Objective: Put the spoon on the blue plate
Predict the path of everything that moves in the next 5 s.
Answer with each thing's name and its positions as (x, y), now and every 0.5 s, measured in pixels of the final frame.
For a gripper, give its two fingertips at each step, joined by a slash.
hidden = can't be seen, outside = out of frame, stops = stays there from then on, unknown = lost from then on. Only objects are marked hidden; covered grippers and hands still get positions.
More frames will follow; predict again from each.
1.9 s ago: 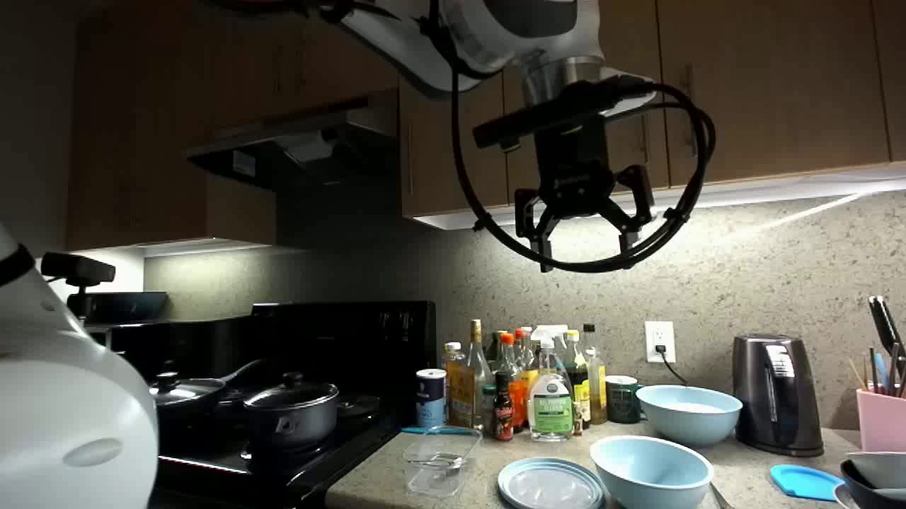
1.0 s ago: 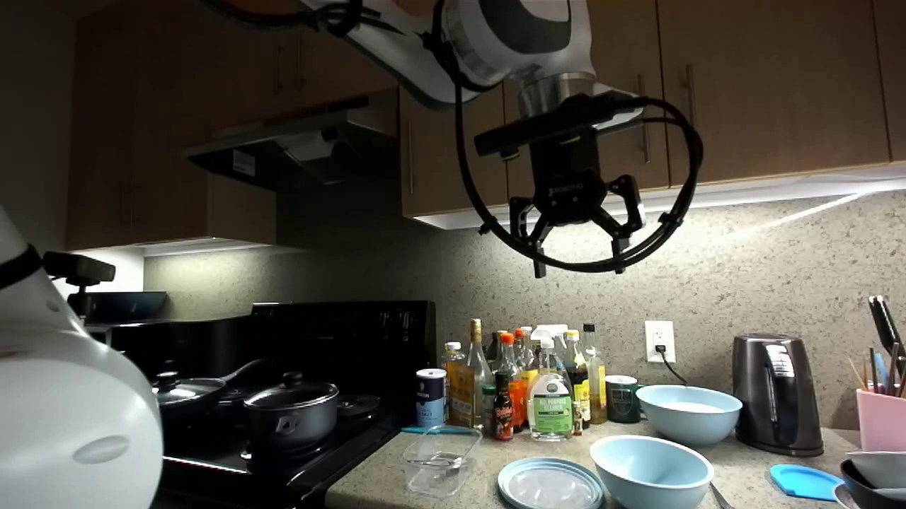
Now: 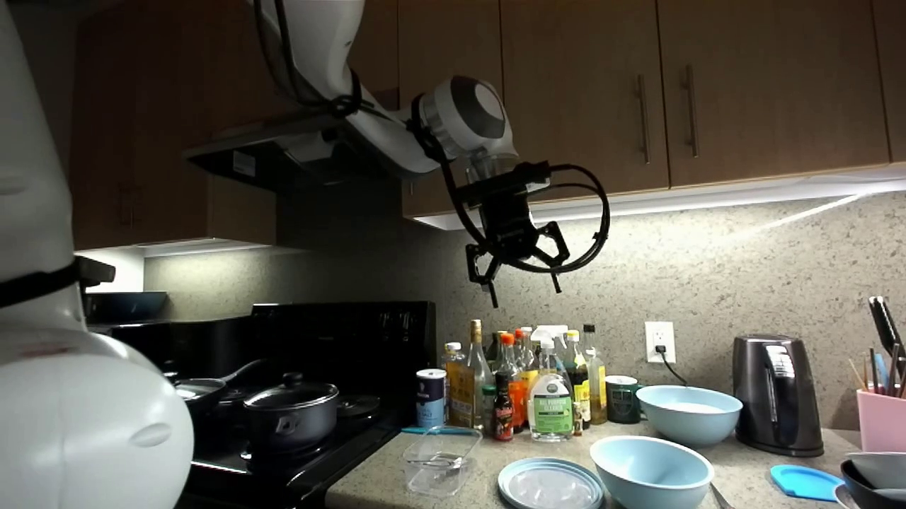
gripper: (557, 293)/(501, 307) (476, 330)/(432, 325) (459, 358)/(422, 348) (461, 365)/(425, 356) (466, 407)/(429, 398) (463, 421)/(426, 415) (445, 441)/(407, 434) (445, 453)/(408, 445) (461, 451)/(424, 443) (462, 452)/(425, 444) (444, 451)/(407, 444)

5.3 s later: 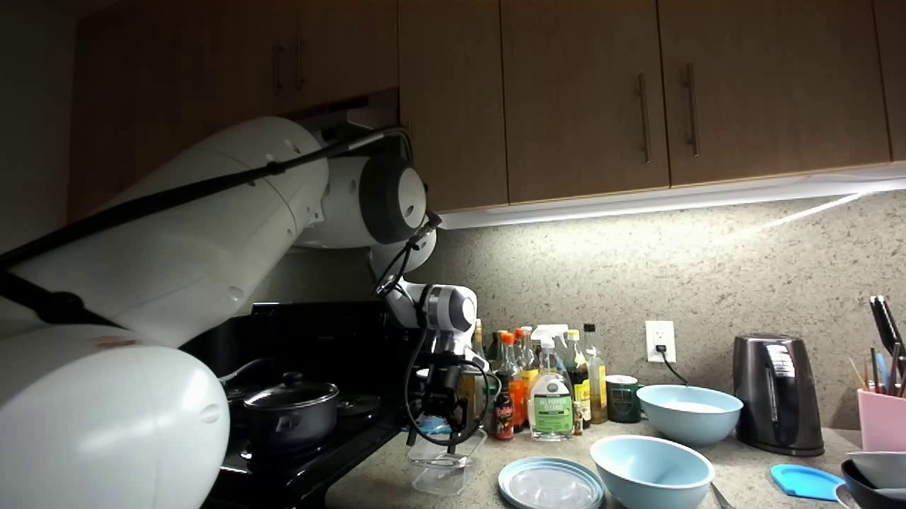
metal spoon: (443, 461) (444, 461) (445, 461) (445, 461) (444, 461) (444, 461) (444, 462) (447, 456) (455, 439) (471, 414) (482, 404)
gripper: (449, 453)/(412, 446) (455, 445)/(418, 438) (461, 445)/(424, 437) (468, 449)/(432, 440) (462, 457)/(426, 449) (460, 466)/(425, 458) (454, 469)/(435, 464) (448, 463)/(444, 462) (451, 448)/(447, 447) (458, 414)/(455, 414) (474, 416)/(470, 416)

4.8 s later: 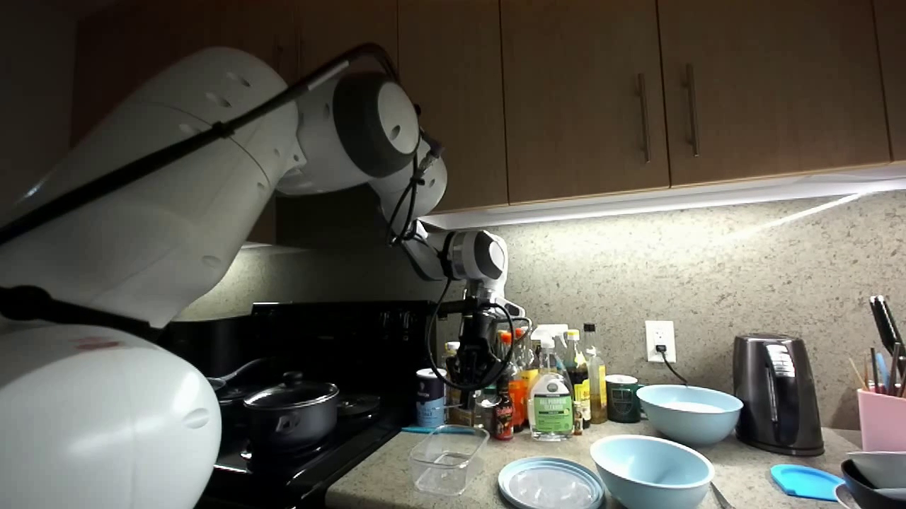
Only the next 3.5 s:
metal spoon: (480, 404) (486, 407) (498, 423) (514, 446) (519, 463) (525, 481) (529, 493) (529, 493)
gripper: (468, 410)/(464, 410) (472, 418)/(468, 417) (495, 428)/(491, 427) (513, 453)/(509, 452) (524, 470)/(519, 469) (537, 463)/(515, 459) (543, 457)/(512, 452) (549, 472)/(514, 464)

